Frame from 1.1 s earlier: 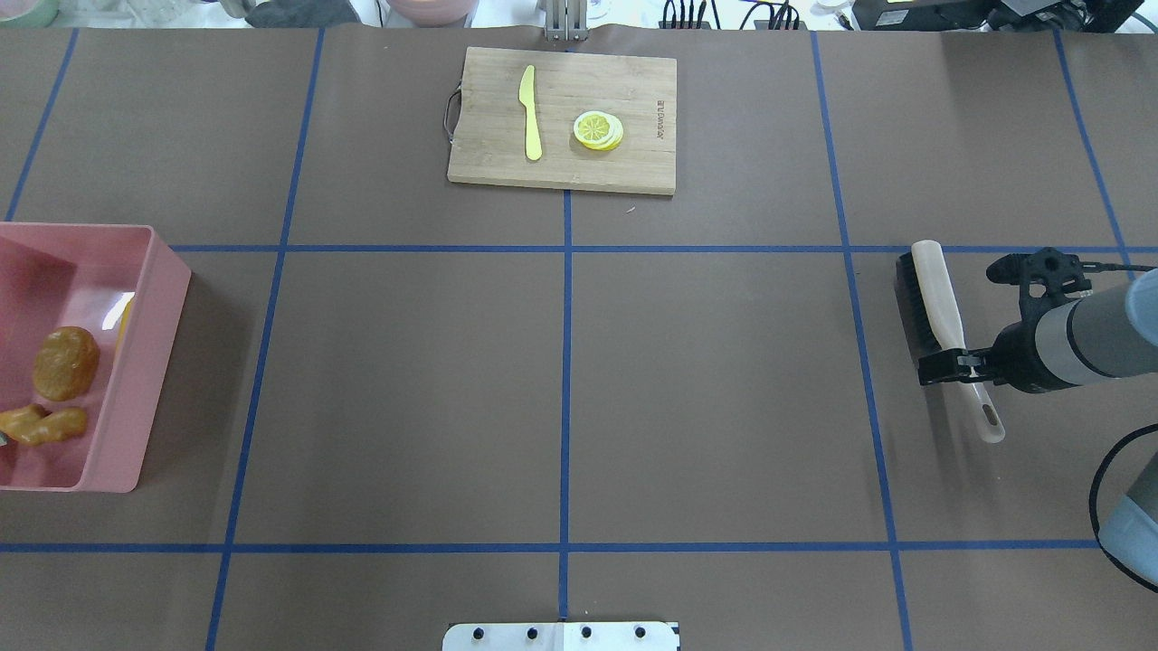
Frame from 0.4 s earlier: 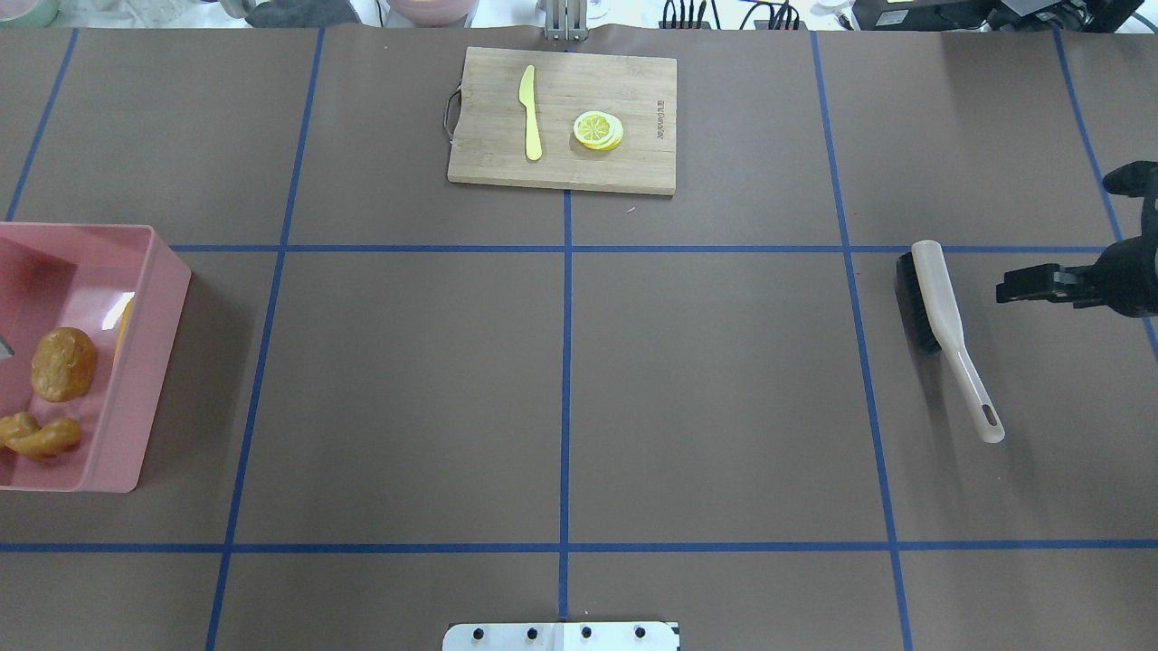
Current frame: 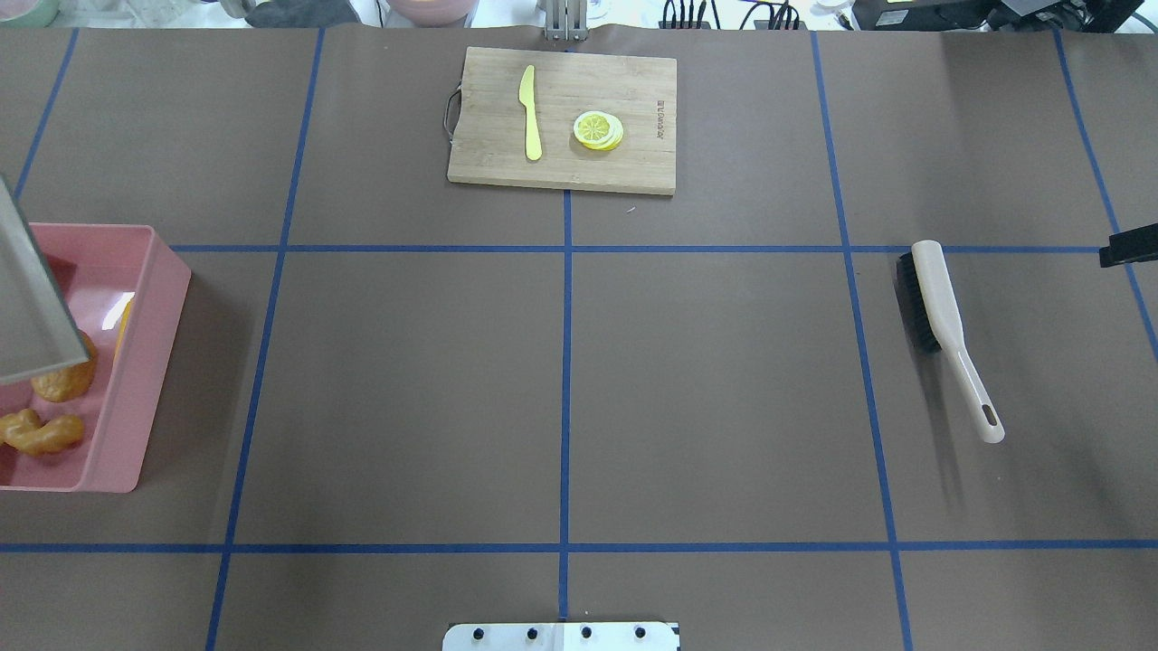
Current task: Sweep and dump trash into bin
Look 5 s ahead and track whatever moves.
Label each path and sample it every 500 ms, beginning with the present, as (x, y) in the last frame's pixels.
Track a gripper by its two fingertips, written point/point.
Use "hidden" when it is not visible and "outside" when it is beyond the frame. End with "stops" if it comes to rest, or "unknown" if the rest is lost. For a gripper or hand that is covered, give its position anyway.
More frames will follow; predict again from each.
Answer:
white dustpan: (4, 298) (92, 342) (263, 398) (352, 418) (398, 409) (411, 383) (421, 372) (431, 372) stops
robot's left gripper: outside outside (135, 369)/(128, 400) (274, 393)/(266, 421) (297, 387)/(291, 414) (313, 356)/(308, 383) (325, 351)/(321, 376) (334, 350)/(330, 376) (339, 350)/(335, 375) (343, 355)/(339, 380) (341, 342)/(333, 389)
robot's right gripper: (1094, 259)/outside (1144, 240)/outside (1134, 230)/outside (1139, 222)/outside (1146, 233)/outside outside outside outside outside stops

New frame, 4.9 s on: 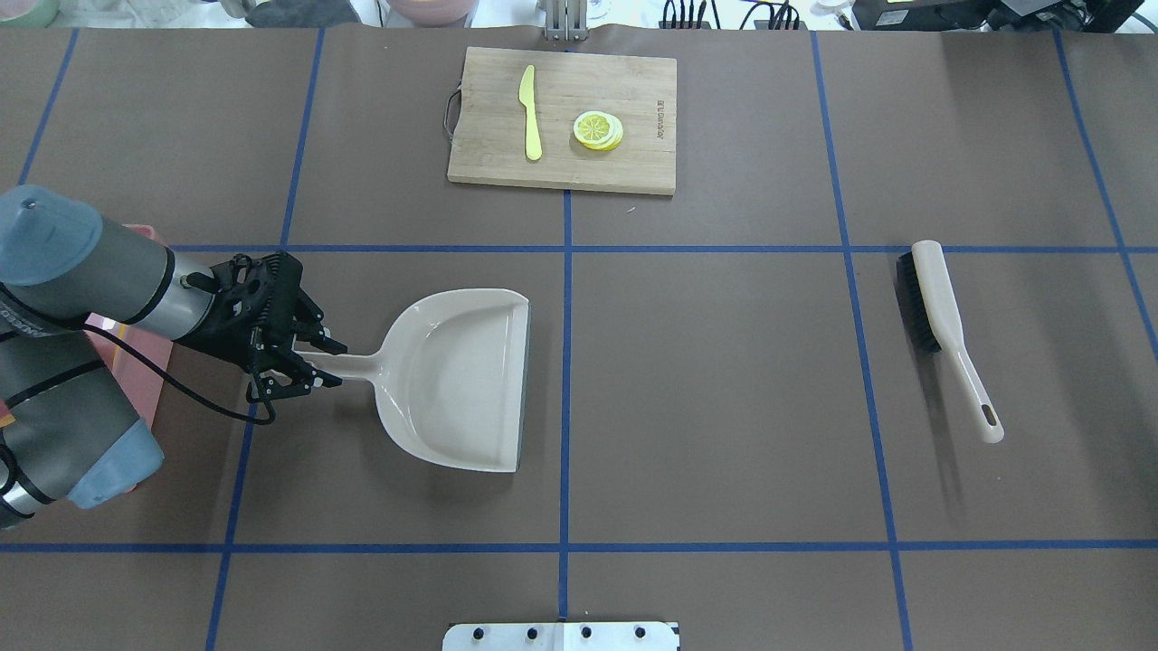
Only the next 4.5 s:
robot's left gripper: (342, 351)/(337, 384) (328, 313)/(318, 383) (184, 248)/(200, 319) outside outside outside outside outside outside outside

